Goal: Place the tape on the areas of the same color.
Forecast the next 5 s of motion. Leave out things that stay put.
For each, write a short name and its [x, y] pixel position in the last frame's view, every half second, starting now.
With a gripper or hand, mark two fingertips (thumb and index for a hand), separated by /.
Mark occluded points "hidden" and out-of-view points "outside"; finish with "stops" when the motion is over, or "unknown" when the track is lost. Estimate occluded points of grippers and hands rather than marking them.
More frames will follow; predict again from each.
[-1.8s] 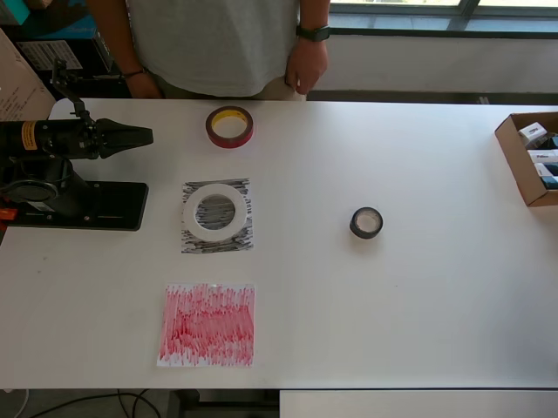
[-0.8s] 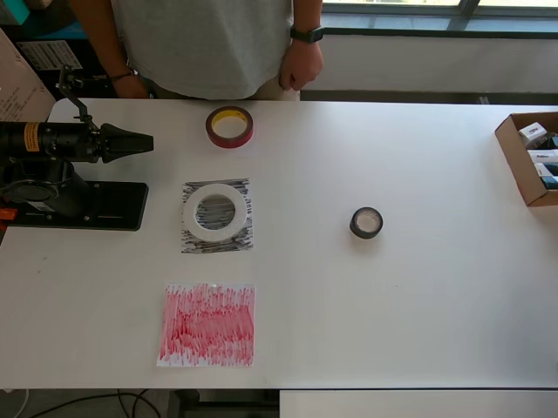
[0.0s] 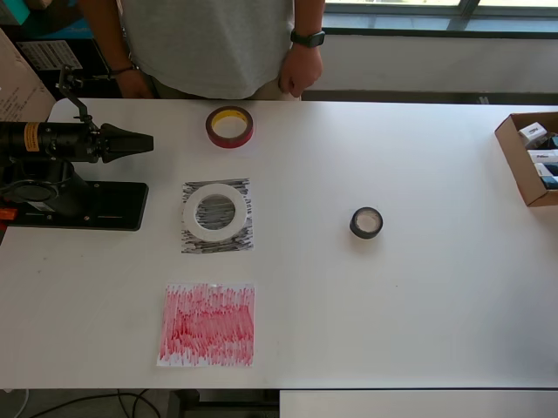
hand on the right: [282, 88]/[292, 93] [214, 114]/[221, 121] [236, 124]/[245, 130] [267, 124]/[277, 129] [310, 94]/[318, 99] [292, 99]/[300, 103] [275, 94]/[283, 99] [290, 82]/[299, 85] stops
robot's right gripper: [152, 142]/[152, 142] [152, 142]/[152, 142] [152, 142]/[152, 142] [152, 139]/[152, 139] [161, 112]/[162, 112] [190, 75]/[190, 76] [194, 58]/[194, 58] [197, 111]/[197, 111] [204, 139]/[204, 139] [219, 143]/[219, 144] [235, 123]/[237, 127]

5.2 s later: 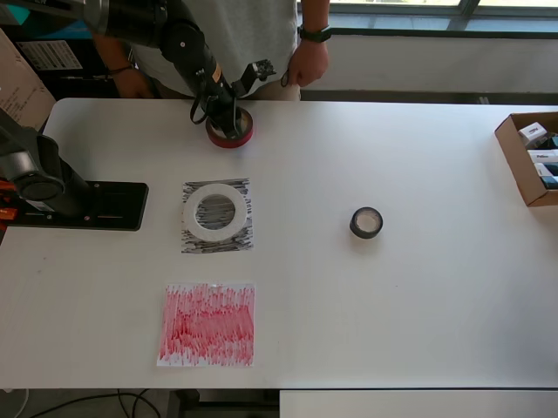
red tape roll: [229, 127] [229, 127] [229, 127] [229, 127] [229, 127] [229, 127] [230, 129] [235, 112] [244, 139] [213, 239] [191, 306]
hand on the left: [153, 97]/[145, 104] [158, 94]/[151, 100] [163, 96]/[156, 103] [163, 97]/[156, 104] [162, 96]/[156, 103] [163, 94]/[156, 101] [165, 92]/[159, 99] [163, 92]/[157, 99] [163, 92]/[157, 99] [174, 94]/[167, 101] [210, 94]/[201, 101]
hand on the right: [289, 81]/[299, 84] [288, 73]/[297, 76] [290, 65]/[299, 67] [290, 63]/[299, 65] [290, 64]/[299, 66] [290, 63]/[299, 64] [290, 64]/[299, 65] [291, 64]/[300, 65] [291, 66]/[300, 68] [311, 67]/[320, 69] [342, 82]/[351, 85]
robot's right gripper: [234, 125]/[237, 130] [240, 127]/[244, 135] [234, 120]/[238, 128] [235, 134]/[238, 142] [235, 135]/[238, 143] [235, 139]/[238, 147] [236, 141]/[237, 145] [242, 124]/[243, 128] [243, 154]/[244, 159] [224, 254]/[222, 260] [157, 335]/[152, 342]

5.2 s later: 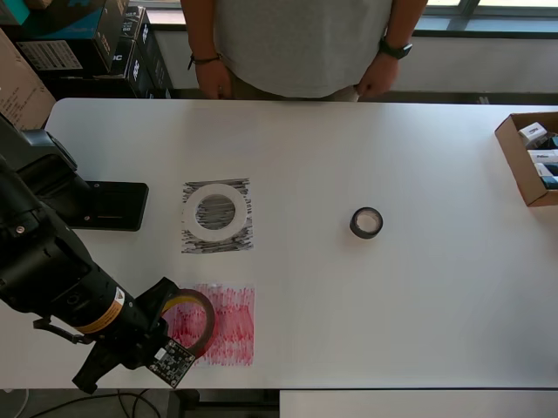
red tape roll: [184, 325] [209, 334] [217, 323] [211, 317] [210, 323] stops
hand on the left: [230, 94]/[221, 101] [264, 86]/[256, 95] [281, 90]/[262, 98] [282, 86]/[260, 97] [280, 88]/[258, 99] [278, 89]/[258, 99] [279, 90]/[260, 99] [280, 84]/[261, 96] [283, 78]/[263, 87] [285, 71]/[265, 79] [285, 72]/[265, 81]
hand on the right: [358, 91]/[366, 96] [404, 100]/[413, 106] [405, 101]/[415, 106] [399, 100]/[409, 106] [397, 99]/[407, 105] [398, 98]/[408, 104] [402, 98]/[412, 102] [400, 96]/[409, 100] [395, 78]/[403, 84] [391, 61]/[398, 67] [392, 63]/[399, 69]
robot's right gripper: [164, 348]/[159, 355] [197, 360]/[193, 367] [208, 347]/[205, 354] [201, 339]/[199, 345] [201, 344]/[197, 352] [205, 351]/[197, 367] [229, 349]/[221, 369] [275, 270]/[274, 286] [263, 223]/[265, 237] [219, 218]/[220, 230] [208, 220]/[209, 231]

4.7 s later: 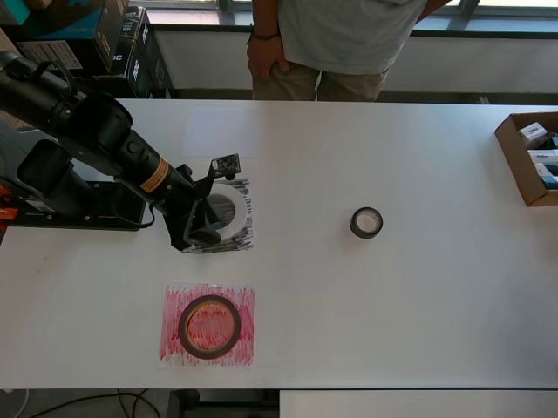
white tape roll: [214, 212] [214, 212] [214, 212] [214, 212] [214, 212] [214, 212] [214, 212] [214, 211] [239, 211] [255, 132] [235, 116]
hand on the left: [286, 70]/[265, 78] [284, 73]/[264, 83] [282, 80]/[263, 91] [275, 84]/[258, 92] [269, 87]/[254, 92] [266, 85]/[250, 91] stops
hand on the right: [390, 57]/[397, 64] [393, 66]/[400, 72] [398, 85]/[405, 90] [397, 89]/[405, 93] [397, 91]/[405, 95] stops
robot's right gripper: [215, 222]/[216, 233] [201, 221]/[203, 232] [198, 226]/[200, 237] [201, 226]/[202, 238] [204, 222]/[203, 234] [212, 227]/[212, 239] [211, 228]/[211, 239] [211, 230]/[211, 237] [236, 228]/[235, 236] [256, 150]/[257, 157] [241, 130]/[244, 136]

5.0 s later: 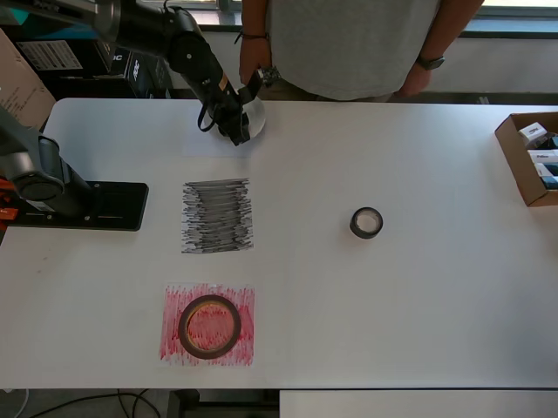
white tape roll: [235, 116] [228, 130] [222, 126] [217, 128] [218, 126] [220, 125] [221, 130] stops
hand on the left: [268, 83]/[253, 88] [270, 84]/[254, 90] [270, 84]/[255, 89] [271, 84]/[255, 90] [269, 84]/[254, 90] [267, 84]/[252, 90] [267, 84]/[252, 90] [266, 84]/[251, 90] [262, 83]/[248, 89] [223, 82]/[210, 89] [156, 86]/[161, 94]
hand on the right: [396, 93]/[405, 97] [397, 91]/[406, 95] [398, 91]/[406, 95] [397, 92]/[406, 95] [395, 92]/[404, 96] [394, 93]/[402, 97] [393, 93]/[402, 97] [392, 92]/[400, 96] [388, 90]/[397, 93] [364, 77]/[371, 81] [308, 42]/[315, 46]
robot's right gripper: [241, 130]/[244, 136] [236, 144]/[239, 149] [230, 138]/[233, 142] [225, 140]/[228, 144] [229, 139]/[232, 144] [228, 139]/[231, 143] [228, 136]/[233, 143] [234, 136]/[239, 144] [261, 126]/[264, 137] [282, 142]/[283, 155] [334, 164]/[335, 178]

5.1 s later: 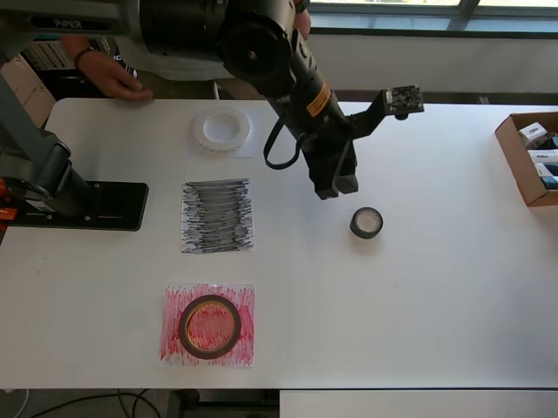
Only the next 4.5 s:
hand on the left: [141, 87]/[151, 96] [75, 124]/[82, 143] [91, 127]/[88, 137] [98, 110]/[93, 122] [105, 93]/[98, 107] [104, 95]/[95, 109] [99, 96]/[91, 109] [99, 94]/[91, 108] [98, 91]/[90, 105] [99, 84]/[91, 101]
hand on the right: [296, 34]/[303, 38] [266, 26]/[274, 31] [258, 39]/[264, 44] [258, 39]/[264, 44] [257, 40]/[263, 45] [256, 41]/[263, 46] [255, 41]/[262, 46] [255, 41]/[262, 46] [255, 44]/[262, 49] [255, 46]/[262, 52]
robot's right gripper: [346, 167]/[348, 182] [380, 192]/[382, 206] [378, 210]/[379, 223] [365, 225]/[366, 238] [369, 223]/[369, 235] [369, 227]/[369, 239] [369, 223]/[369, 235] [367, 226]/[367, 237] [365, 227]/[365, 236] [364, 231]/[364, 236]

